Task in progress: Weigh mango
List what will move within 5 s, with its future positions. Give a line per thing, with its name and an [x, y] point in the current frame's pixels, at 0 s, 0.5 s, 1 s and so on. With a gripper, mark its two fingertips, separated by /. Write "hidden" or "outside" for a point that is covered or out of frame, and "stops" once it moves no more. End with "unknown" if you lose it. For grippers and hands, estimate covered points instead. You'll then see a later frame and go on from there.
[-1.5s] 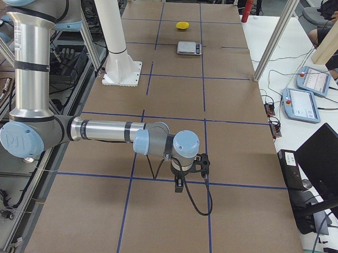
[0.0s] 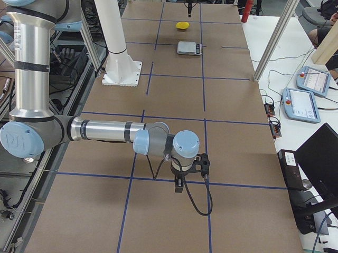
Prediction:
yellow mango: [183, 25] [183, 25] [183, 25] [183, 24] [183, 23] [190, 26] [196, 29] [193, 36] [191, 43] stops
right gripper: [190, 17]/[190, 15] [186, 22]/[186, 20] [184, 25]/[184, 23] [183, 25]/[183, 23] [183, 26]/[183, 23] [190, 28]/[190, 25] [196, 31]/[196, 28] [193, 39]/[194, 36] [192, 44]/[192, 41] [195, 38]/[195, 36] outside

